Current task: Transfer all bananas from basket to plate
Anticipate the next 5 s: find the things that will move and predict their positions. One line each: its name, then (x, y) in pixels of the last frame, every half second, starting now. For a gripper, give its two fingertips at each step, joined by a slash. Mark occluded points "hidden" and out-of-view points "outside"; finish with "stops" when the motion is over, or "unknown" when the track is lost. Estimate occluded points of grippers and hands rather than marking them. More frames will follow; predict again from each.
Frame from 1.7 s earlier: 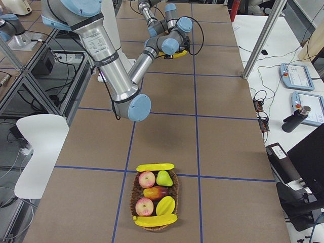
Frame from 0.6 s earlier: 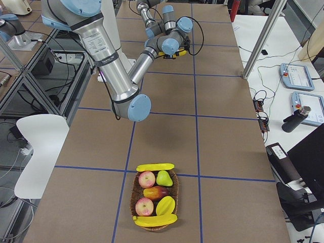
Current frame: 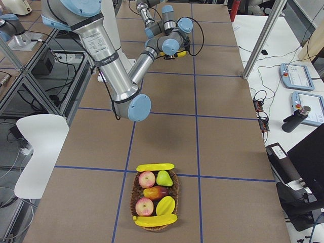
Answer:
yellow banana: (174, 54) (174, 55) (175, 55) (178, 49) (182, 40) (186, 31) (183, 23) (181, 19) (180, 21) (178, 25) (177, 28)
robot's left gripper: (174, 59)/(176, 57) (174, 59)/(176, 57) (174, 60)/(176, 58) (175, 61)/(177, 60) (180, 58)/(181, 57) (186, 36)/(188, 35) (183, 22)/(184, 22) (179, 22)/(180, 22) (179, 23)/(180, 23) (178, 24)/(179, 25) (176, 25)/(177, 26)
robot's right gripper: (164, 53)/(165, 58) (165, 48)/(166, 60) (168, 45)/(169, 57) (172, 40)/(172, 54) (187, 51)/(186, 65) (199, 83)/(200, 96) (198, 114)/(201, 127) (199, 132)/(203, 147) (197, 135)/(201, 150) (196, 136)/(200, 151) (195, 136)/(198, 152)

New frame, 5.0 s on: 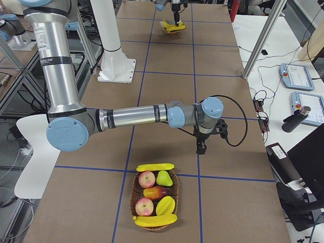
robot's left gripper: (176, 26)/(177, 26) (175, 23)/(176, 24) (180, 20)/(181, 21) (188, 14)/(189, 17) (192, 13)/(193, 16) (192, 14)/(192, 17) (192, 15)/(192, 18) stops
robot's right gripper: (195, 136)/(198, 152) (193, 139)/(196, 154) (187, 147)/(189, 163) (181, 165)/(184, 183) (171, 178)/(173, 197) (165, 170)/(166, 189) (160, 182)/(163, 201) (152, 195)/(157, 215) (145, 203)/(150, 223) (141, 207)/(146, 227) (139, 210)/(144, 230)

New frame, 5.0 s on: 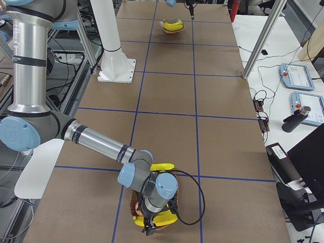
robot's right gripper: (139, 210)/(144, 230) (137, 213)/(142, 232) (137, 215)/(141, 231) (140, 213)/(144, 229) (142, 213)/(146, 228) (140, 214)/(144, 228) (139, 212)/(143, 227) (138, 212)/(141, 226) (138, 214)/(140, 225) (140, 215)/(142, 223) (140, 217)/(142, 224)

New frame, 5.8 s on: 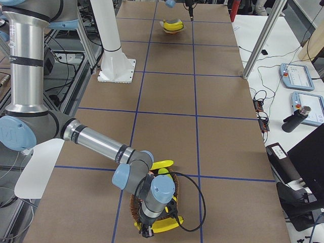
yellow banana: (159, 226) (186, 195) (212, 163) (222, 131) (213, 96) (201, 78) (187, 66) (179, 59) (174, 55) stops
robot's left gripper: (192, 17)/(192, 20) (192, 19)/(192, 22) (192, 20)/(193, 23) (196, 23)/(197, 25) (195, 30)/(197, 31) (191, 39)/(193, 38) (185, 44)/(188, 39) (180, 49)/(182, 44) (176, 52)/(178, 47) (172, 57)/(175, 52) (172, 59)/(174, 54)
robot's right gripper: (140, 223)/(142, 231) (163, 209)/(166, 217) (195, 172)/(199, 178) (206, 128)/(209, 133) (198, 93)/(200, 97) (183, 71)/(184, 75) (171, 60)/(172, 65) (161, 53)/(162, 57) (158, 51)/(159, 55) stops

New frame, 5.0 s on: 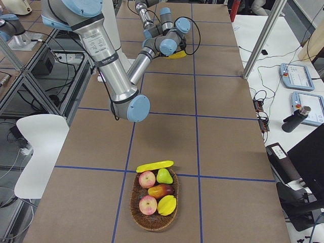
yellow banana: (173, 55) (173, 55) (174, 56) (174, 57) (175, 58) (175, 59) (177, 51) (180, 43) (182, 36) (183, 29) (184, 23)
robot's left gripper: (172, 58)/(174, 54) (171, 59)/(173, 55) (171, 60)/(172, 57) (170, 60)/(171, 57) (170, 60)/(171, 58) (170, 60)/(171, 58) (170, 60)/(171, 58) (178, 51)/(179, 49) (184, 36)/(186, 35) (184, 28)/(186, 27) (182, 23)/(184, 23)
robot's right gripper: (158, 51)/(159, 55) (158, 51)/(159, 55) (159, 51)/(159, 56) (159, 52)/(159, 57) (159, 47)/(160, 59) (161, 45)/(161, 58) (167, 44)/(167, 57) (180, 49)/(179, 63) (188, 61)/(186, 74) (191, 65)/(189, 78) (192, 68)/(189, 81)

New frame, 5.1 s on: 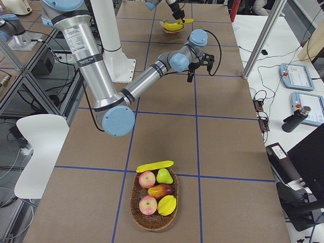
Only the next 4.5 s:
yellow banana: (184, 21) (181, 23) (177, 25) (176, 26) (176, 26) (175, 26) stops
robot's left gripper: (181, 23)/(184, 22) (178, 25)/(181, 24) (175, 26)/(177, 26) (173, 26)/(176, 26) (172, 25)/(176, 25) (172, 22)/(177, 22) (182, 15)/(186, 17) (188, 12)/(193, 15) (190, 13)/(194, 16) (191, 14)/(195, 17)
robot's right gripper: (192, 69)/(189, 81) (192, 71)/(189, 83) (192, 71)/(189, 83) (192, 71)/(189, 83) (191, 72)/(189, 84) (192, 74)/(189, 86) (192, 84)/(191, 97) (189, 121)/(190, 135) (171, 152)/(173, 168) (152, 159)/(151, 176)

